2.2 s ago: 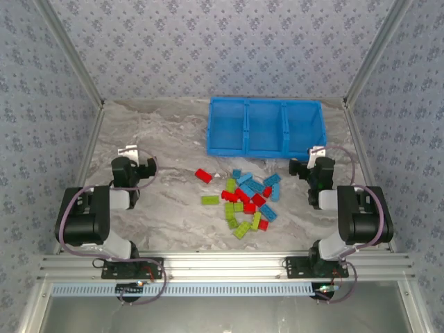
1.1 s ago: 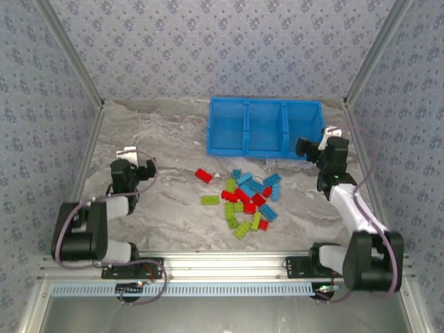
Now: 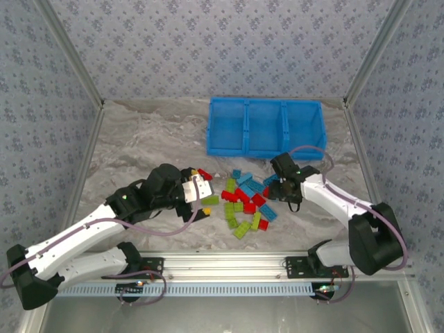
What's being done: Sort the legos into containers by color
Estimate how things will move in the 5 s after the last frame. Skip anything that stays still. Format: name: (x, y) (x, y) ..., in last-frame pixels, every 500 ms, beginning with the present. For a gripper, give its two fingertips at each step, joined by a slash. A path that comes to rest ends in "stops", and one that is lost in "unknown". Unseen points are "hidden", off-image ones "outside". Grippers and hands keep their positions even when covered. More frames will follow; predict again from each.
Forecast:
blue lego brick: (272, 180) (272, 180) (272, 180) (272, 180) (272, 180) (272, 180) hidden hidden hidden (301, 142) hidden
robot's left gripper: (200, 179)/(209, 207) (198, 180)/(207, 208) (194, 176)/(206, 204) (198, 175)/(211, 203) (199, 175)/(211, 203) (200, 179)/(210, 208) (200, 180)/(210, 209) (199, 180)/(209, 208) (198, 179)/(208, 208) (197, 178)/(208, 205) (174, 160)/(199, 159)
robot's right gripper: (274, 194)/(289, 197) (274, 196)/(279, 197) (302, 153)/(307, 154) (299, 138)/(307, 140) (295, 141)/(307, 146) (269, 173)/(285, 181) (271, 182)/(278, 186) (293, 159)/(299, 163) (305, 133)/(311, 135) (299, 132)/(311, 136) (270, 141)/(290, 142)

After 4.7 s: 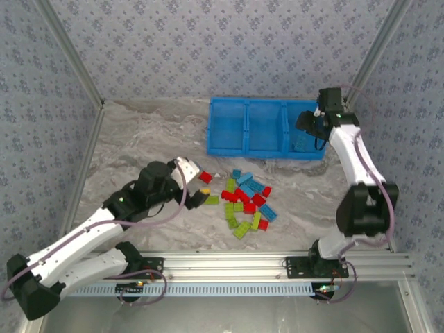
long red lego brick: (203, 176) (203, 176) (203, 176) (205, 173) hidden (228, 134) (228, 139) stops
robot's left gripper: (189, 168)/(207, 188) (176, 178)/(197, 167) (192, 176)/(210, 165) (197, 180)/(202, 176) (215, 130)/(222, 129) (223, 125)/(229, 125) (221, 126)/(232, 127) (210, 117)/(223, 120) (191, 167)/(203, 190) (191, 176)/(202, 204) (190, 176)/(201, 204)
robot's right gripper: (300, 124)/(314, 129) (252, 170)/(276, 166) (237, 190)/(263, 181) (242, 188)/(269, 180) (252, 182)/(280, 178) (256, 183)/(285, 181) (260, 184)/(289, 183) (264, 183)/(292, 187) (253, 189)/(274, 191) (233, 183)/(249, 180) (247, 208)/(264, 207)

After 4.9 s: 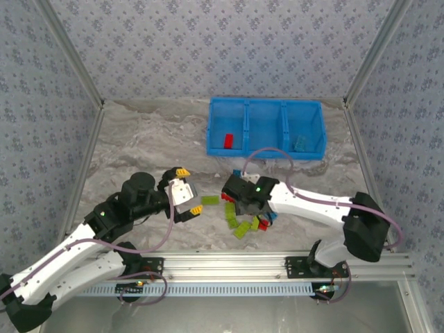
green lego brick: (256, 221) (255, 221) hidden hidden (261, 133) (258, 136) (256, 139) stops
robot's left gripper: (190, 176)/(201, 204) (191, 176)/(202, 205) (192, 177)/(202, 205) (192, 175)/(203, 204) (192, 176)/(203, 203) (192, 174)/(205, 198) (245, 164)/(261, 173) (261, 186)/(272, 193) (266, 187)/(272, 191) (268, 192)/(272, 195) (253, 145)/(257, 147)
robot's right gripper: (243, 206)/(262, 204) (253, 213)/(265, 214) (255, 216)/(260, 216) (260, 159)/(266, 159) (261, 127)/(268, 127) (266, 121)/(278, 121) (289, 179)/(313, 182) (303, 208)/(330, 218) (304, 208)/(331, 219) (303, 207)/(330, 219) (302, 200)/(327, 211)

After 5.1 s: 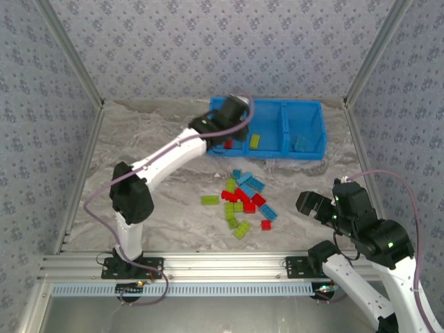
blue lego brick: (255, 184) (255, 184) (255, 184) (255, 184) (255, 184) (256, 181) hidden hidden hidden (304, 142) (305, 144)
robot's left gripper: (239, 127)/(244, 128) (225, 119)/(233, 121) (227, 117)/(240, 121) (196, 156)/(211, 173) (185, 176)/(200, 203) (187, 178)/(202, 205) (188, 180)/(202, 206) (189, 179)/(203, 206) (201, 178)/(213, 206) (202, 171)/(220, 190) (185, 172)/(209, 172)
robot's right gripper: (301, 199)/(327, 210) (301, 198)/(326, 210) (294, 195)/(319, 207) (259, 188)/(285, 191) (255, 184)/(272, 183) (251, 181)/(265, 180) (252, 183)/(265, 182) (259, 182)/(264, 182) (293, 152)/(299, 153) (302, 137)/(309, 140) (293, 128)/(309, 134)

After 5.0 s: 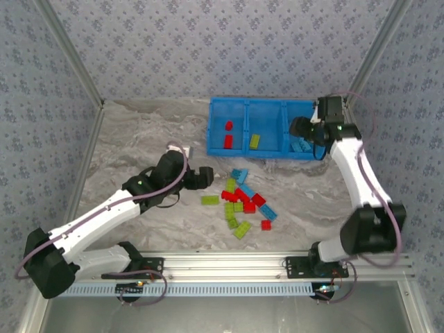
green lego brick: (210, 200) (210, 200) (210, 200) (210, 200) (205, 195) (205, 194) (206, 192) hidden hidden (271, 139) (271, 139)
robot's left gripper: (186, 172)/(210, 172) (193, 205)/(210, 191) (202, 212)/(212, 195) (204, 208)/(209, 199) (199, 200)/(203, 193) (197, 197)/(208, 186) (200, 196)/(205, 192) (246, 138)/(252, 138) (262, 122)/(272, 123) (259, 120)/(271, 124) (213, 159)/(227, 171)
robot's right gripper: (294, 128)/(309, 134) (245, 192)/(269, 184) (250, 196)/(276, 187) (255, 196)/(281, 189) (256, 196)/(282, 189) (256, 196)/(283, 189) (260, 196)/(287, 189) (262, 185)/(289, 181) (274, 188)/(302, 188) (275, 197)/(303, 196) (263, 211)/(286, 206)

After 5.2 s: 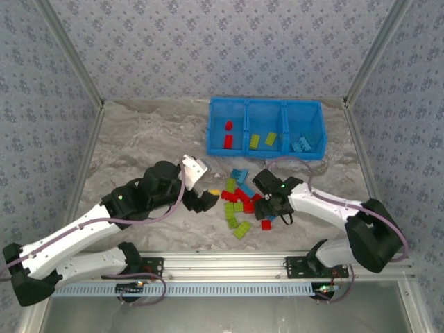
blue lego brick: (268, 212) hidden hidden hidden hidden (295, 128) stops
long red lego brick: (230, 196) (230, 196) (230, 196) (230, 196) (230, 196) (230, 196) (230, 196) (230, 196) (230, 196) (230, 191) (230, 182)
robot's left gripper: (201, 173)/(218, 191) (201, 179)/(217, 202) (203, 177)/(223, 194) (196, 181)/(220, 186) (199, 202)/(223, 196) (215, 199)/(232, 187) (217, 199)/(225, 193) (215, 194)/(230, 190) (218, 195)/(230, 205) (220, 199)/(227, 205) (223, 199)/(228, 203)
robot's right gripper: (261, 213)/(280, 209) (270, 206)/(278, 205) (304, 145)/(312, 147) (297, 129)/(310, 132) (280, 139)/(303, 141) (274, 188)/(299, 188) (275, 188)/(301, 187) stops

